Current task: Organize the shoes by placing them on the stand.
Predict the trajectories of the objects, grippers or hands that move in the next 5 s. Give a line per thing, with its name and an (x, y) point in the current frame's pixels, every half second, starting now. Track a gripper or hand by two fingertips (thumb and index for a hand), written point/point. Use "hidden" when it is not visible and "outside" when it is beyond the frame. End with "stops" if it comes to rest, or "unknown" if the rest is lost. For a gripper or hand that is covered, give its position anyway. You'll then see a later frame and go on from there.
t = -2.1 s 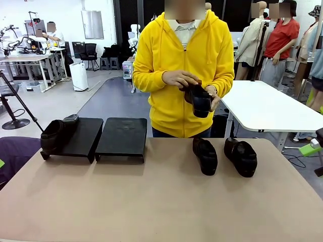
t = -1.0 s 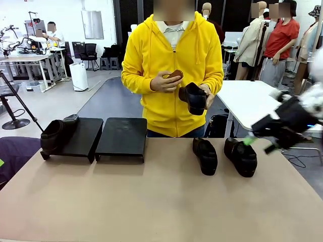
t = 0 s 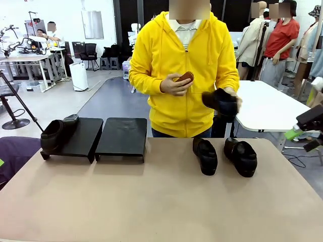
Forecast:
black leather shoe: (221, 103) (268, 139) (269, 153) (269, 157) stops
brown shoe brush: (185, 79) (191, 82) (193, 83) (191, 83) (185, 84) (172, 110) hidden hidden hidden hidden hidden
hand on the left: (182, 75)/(191, 80) (188, 78)/(197, 83) (190, 79)/(199, 85) (189, 79)/(197, 85) (183, 81)/(191, 86) (172, 107)/(177, 114) outside outside outside outside (152, 141)/(150, 147)
hand on the right: (228, 94)/(237, 111) (279, 130)/(291, 142) (281, 149)/(289, 160) (274, 137)/(284, 148) (238, 132)/(247, 141) (208, 139)/(214, 144) outside outside outside outside outside
robot's right gripper: (307, 150)/(289, 137) outside outside outside (264, 139)/(241, 133) (249, 139)/(228, 135) (229, 145)/(209, 142) (210, 148)/(192, 147) (206, 154)/(189, 154) (202, 156)/(191, 156) (198, 157)/(196, 157)

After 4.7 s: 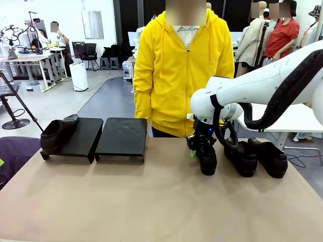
black leather shoe with strap: (205, 156) (203, 156) (232, 149) (264, 161) (269, 167) (200, 193) (168, 196) (158, 199) (155, 201) stops
hand on the left: outside (152, 141)/(150, 147) (154, 141)/(152, 147) (155, 141)/(152, 147) (161, 142)/(158, 148) (159, 142)/(156, 148) outside outside outside (153, 142)/(150, 148) (153, 142)/(150, 148)
robot's right gripper: (201, 157)/(193, 157) (199, 156)/(198, 156) (220, 144)/(219, 144) (261, 157)/(260, 157) (260, 159)/(259, 159) (194, 186)/(192, 186) (154, 197)/(153, 197) (147, 202)/(146, 202) (147, 202)/(140, 202) (163, 176)/(142, 176) (275, 164)/(251, 164)

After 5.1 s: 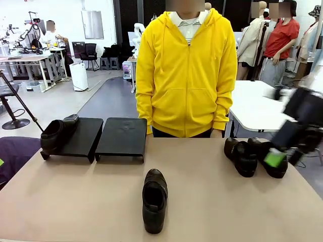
hand on the left: (153, 142)/(150, 148) (153, 142)/(151, 148) (155, 142)/(152, 148) (158, 135)/(156, 142) (161, 133)/(159, 138) (159, 136)/(156, 141) (159, 137)/(156, 143) (158, 138)/(155, 144) (158, 140)/(155, 146) stops
hand on the right: (211, 139)/(215, 145) (212, 139)/(216, 145) (213, 139)/(217, 145) (209, 132)/(213, 137) (211, 128)/(213, 134) (212, 133)/(215, 138) (211, 137)/(215, 142) stops
robot's left gripper: outside outside outside outside (44, 169)/(19, 163) (146, 199)/(116, 196) (154, 200)/(124, 199) (156, 198)/(128, 196) (154, 201)/(128, 200) (156, 200)/(131, 200) (151, 201)/(138, 201)
robot's right gripper: (292, 165)/(271, 165) outside/(310, 170) outside/(304, 169) stops

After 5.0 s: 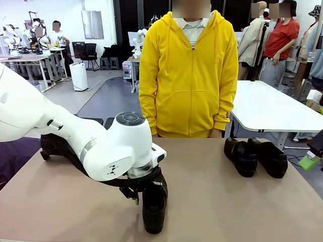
black leather shoe with strap: (155, 201) (155, 201) (154, 184) (137, 177) (126, 168) (108, 144) (78, 129) (72, 148) (77, 141) (84, 128) (81, 126)
robot's left gripper: (151, 201)/(138, 201) (147, 200)/(146, 200) (145, 181)/(144, 181) (119, 171)/(117, 171) (120, 174)/(118, 174) (101, 139)/(99, 140) (72, 139)/(70, 140) (60, 151)/(59, 151) (65, 153)/(64, 153) (73, 132)/(72, 132) (73, 127)/(72, 127)

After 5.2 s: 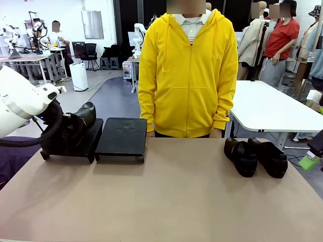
black leather shoe with strap: (79, 126) (82, 128) (82, 129) (83, 132) (85, 133) stops
robot's left gripper: (71, 127)/(71, 128) (76, 129)/(75, 129) (76, 129)/(75, 129) (82, 126)/(73, 127) (87, 120)/(69, 122) (75, 101)/(55, 102) (56, 115)/(36, 116) (32, 148)/(4, 152) (17, 121)/outside (23, 126)/outside (23, 126)/outside

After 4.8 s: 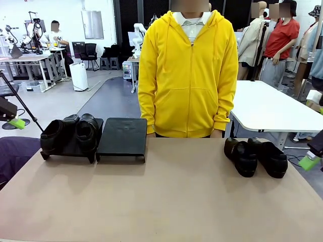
robot's right gripper: outside/(304, 168) (319, 173)/(296, 168) (269, 156)/(245, 155) (269, 154)/(245, 153) (271, 148)/(249, 146) (266, 151)/(246, 149) (265, 152)/(245, 150) (261, 149)/(241, 148) (260, 153)/(241, 152) (261, 154)/(243, 153) (256, 157)/(247, 156)

